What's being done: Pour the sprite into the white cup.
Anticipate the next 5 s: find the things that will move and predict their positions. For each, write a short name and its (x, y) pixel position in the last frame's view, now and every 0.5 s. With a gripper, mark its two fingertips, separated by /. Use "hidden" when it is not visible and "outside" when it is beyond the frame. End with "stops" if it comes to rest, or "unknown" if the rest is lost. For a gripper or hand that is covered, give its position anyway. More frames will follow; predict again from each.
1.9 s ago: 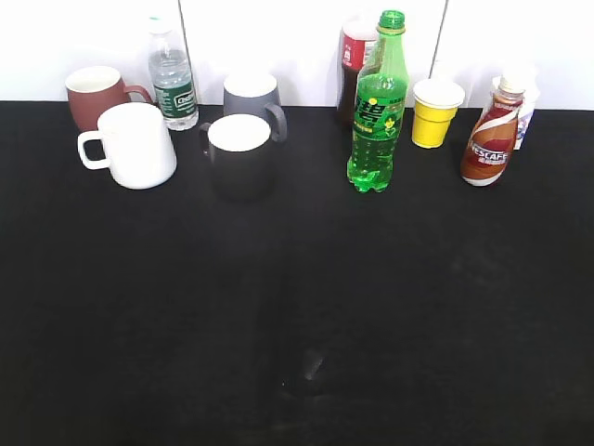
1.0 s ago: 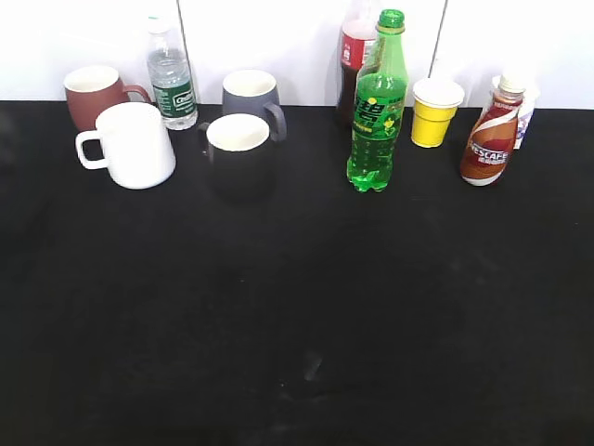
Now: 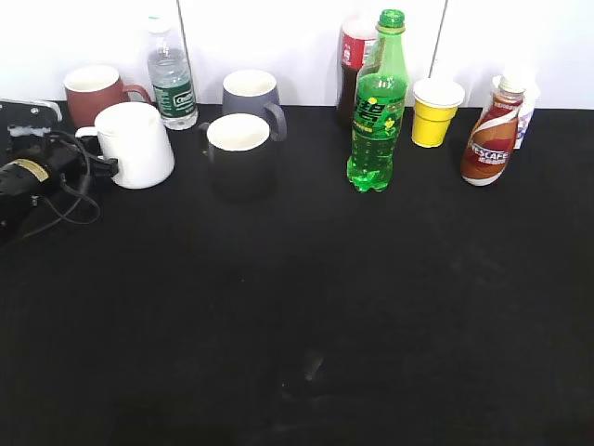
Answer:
white mug: (131, 145) (81, 120) (61, 117) (63, 123) (63, 123) (90, 140) (119, 150) (129, 156) (132, 164) (133, 169) (126, 154)
green sprite bottle: (378, 107) (378, 107) (378, 107) (379, 106) (377, 104) (353, 43) (265, 49) (229, 62) (233, 57) (237, 53) (246, 35)
robot's left gripper: (94, 140)/(99, 141) (14, 75)/(19, 76) outside/(5, 76) (0, 77)/(5, 78) outside/(5, 78) (11, 85)/(16, 86) (81, 111)/(86, 113) (92, 129)/(97, 130) stops
robot's right gripper: outside outside (476, 126)/(528, 118) (368, 140)/(412, 132) (346, 147)/(383, 140) (344, 105)/(376, 94) (255, 85)/(271, 45) (282, 64)/(286, 20) (286, 40)/outside (286, 29)/outside (286, 12)/outside

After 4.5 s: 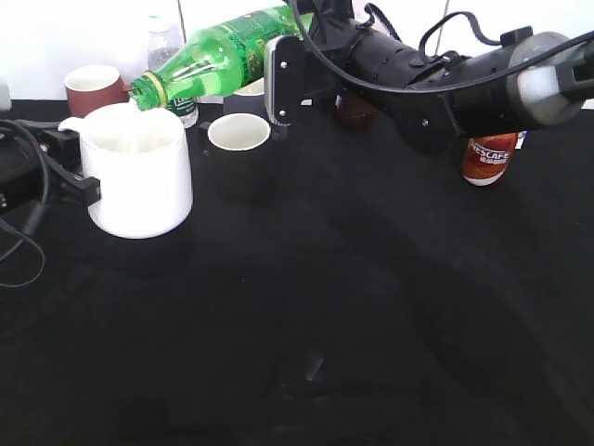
white mug: (134, 169) (126, 155) (119, 140) (116, 130) (131, 140) (138, 143) stops
green sprite bottle: (237, 54) (245, 35) (254, 17) (266, 2) (289, 4) (301, 6) (346, 37) (369, 81) (365, 101) stops
robot's left gripper: (93, 128)/(97, 130) (94, 131)/(98, 133) (91, 130)/(95, 131) (35, 83)/(41, 83) (88, 118)/(93, 118) (84, 132)/(106, 131) (32, 117)/(60, 118) (39, 126)/(69, 128) (40, 139)/(70, 141) (23, 294)/(68, 298) outside
robot's right gripper: (286, 29)/outside (286, 12)/outside (286, 10)/outside (270, 7)/outside (274, 25)/(306, 9) (275, 25)/(306, 9) (347, 61)/(376, 56) (341, 132)/(367, 126) (340, 141)/(377, 132) (424, 227)/(471, 216) outside

